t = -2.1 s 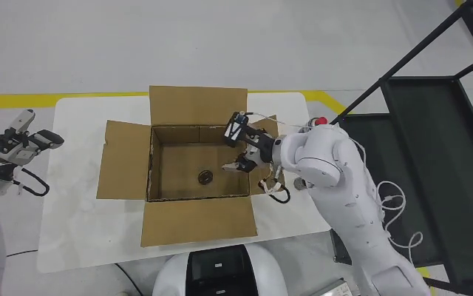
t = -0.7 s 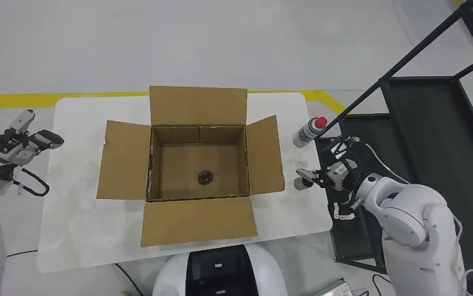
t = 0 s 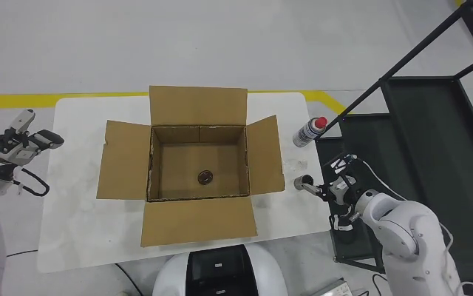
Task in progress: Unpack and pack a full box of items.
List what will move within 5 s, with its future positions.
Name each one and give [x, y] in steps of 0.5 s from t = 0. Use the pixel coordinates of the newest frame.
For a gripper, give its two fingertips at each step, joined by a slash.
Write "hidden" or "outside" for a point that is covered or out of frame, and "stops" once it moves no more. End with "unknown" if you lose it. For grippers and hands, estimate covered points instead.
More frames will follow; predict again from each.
metal cylindrical sleeve: [304, 182] [304, 182] [304, 182] [304, 182] [304, 182] [304, 182] [304, 182] [304, 182] [306, 177] [312, 163] [305, 151]
robot's right gripper: [301, 188]/[336, 163] [301, 188]/[336, 163] [301, 188]/[336, 163] [301, 188]/[336, 163] [301, 188]/[336, 163] [299, 191]/[331, 170] [296, 191]/[326, 174] [291, 189]/[320, 174] [294, 185]/[311, 176] [307, 178]/[319, 172] [304, 154]/[318, 140]

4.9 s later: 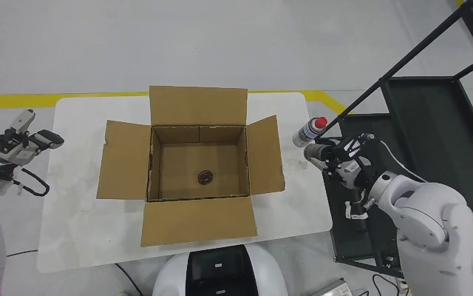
metal cylindrical sleeve: [316, 152] [265, 152] [234, 164] [230, 166] [221, 174] stops
robot's right gripper: [311, 159]/[324, 147] [254, 161]/[264, 145] [229, 171]/[237, 155] [226, 172]/[234, 157] [215, 181]/[221, 167] [214, 181]/[221, 165] [209, 185]/[225, 143] [240, 143]/[271, 103] [254, 141]/[287, 107] [273, 124]/[313, 99] [304, 132]/[345, 120]

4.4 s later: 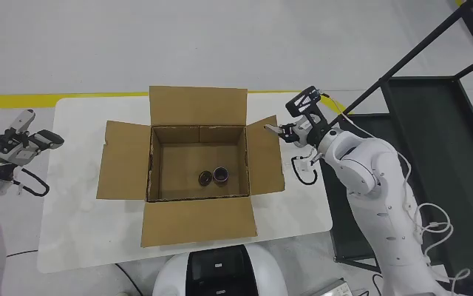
spray can with red cap: [310, 132] [310, 132] [310, 132] [310, 132] [310, 132] [310, 132] [310, 132] [308, 124] [308, 107] [256, 126] [232, 149]
robot's right gripper: [263, 130]/[300, 101] [304, 130]/[346, 119] [304, 132]/[345, 120] [304, 132]/[345, 121] [300, 137]/[333, 129] [295, 136]/[326, 129] [293, 132]/[323, 126] [298, 123]/[313, 120] [307, 98]/[323, 88] [239, 137]/[247, 122] [213, 156]/[223, 150]

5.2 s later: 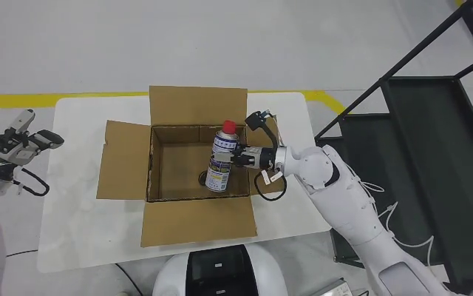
spray can with red cap: [222, 158] [222, 158] [222, 158] [222, 158] [221, 153] [203, 156] [187, 163] [180, 166] [173, 170] [172, 171] [178, 170]
robot's right gripper: [214, 156]/[223, 150] [214, 156]/[223, 150] [214, 156]/[223, 150] [214, 156]/[223, 150] [213, 155]/[223, 148] [193, 160]/[206, 152] [172, 161]/[188, 156] [170, 169]/[186, 164] [157, 164]/[189, 154] [182, 155]/[197, 128] [280, 140]/[299, 110]

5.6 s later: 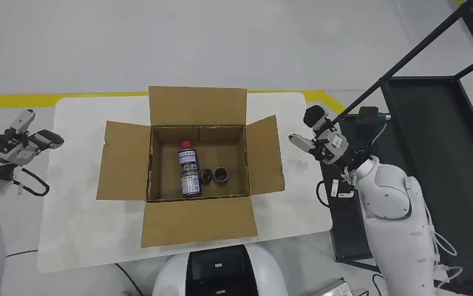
robot's left gripper: [59, 131]/[28, 112] [59, 131]/[28, 112] [59, 131]/[28, 112] [65, 133]/[39, 113] [88, 145]/[83, 132] [108, 151]/[96, 141] [120, 148]/[102, 138] [145, 156]/[122, 145] [151, 156]/[129, 144] [177, 171]/[172, 159] [179, 170]/[178, 159]
robot's right gripper: [290, 140]/[308, 110] [290, 140]/[308, 110] [290, 140]/[308, 110] [290, 140]/[308, 110] [278, 145]/[287, 119] [297, 140]/[302, 135] [271, 157]/[273, 152] [238, 159]/[237, 155] [236, 159]/[237, 156] [216, 162]/[223, 159] [211, 162]/[221, 160]

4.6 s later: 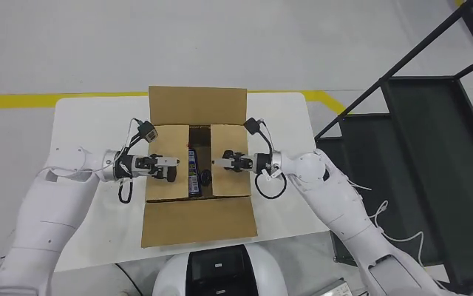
cardboard box: [198, 164] [198, 164] [198, 164] [198, 161] [198, 154] [197, 149] stops
robot's left gripper: [180, 172]/[176, 161] [178, 166]/[174, 154] [138, 144]/[103, 130] [137, 142]/[106, 130] [134, 143]/[104, 131] [131, 142]/[104, 130] [128, 116]/[121, 100] [129, 115]/[123, 100] [133, 109]/[133, 97] [150, 98]/[150, 92] [155, 90]/[156, 86]
robot's right gripper: [214, 163]/[223, 160] [215, 160]/[220, 159] [256, 171]/[266, 179] [243, 214]/[255, 220] [249, 199]/[240, 205] [228, 175]/[230, 180] [220, 185]/[224, 184] [218, 187]/[224, 185] [217, 184]/[223, 181] [220, 183]/[225, 180] [223, 185]/[228, 182]

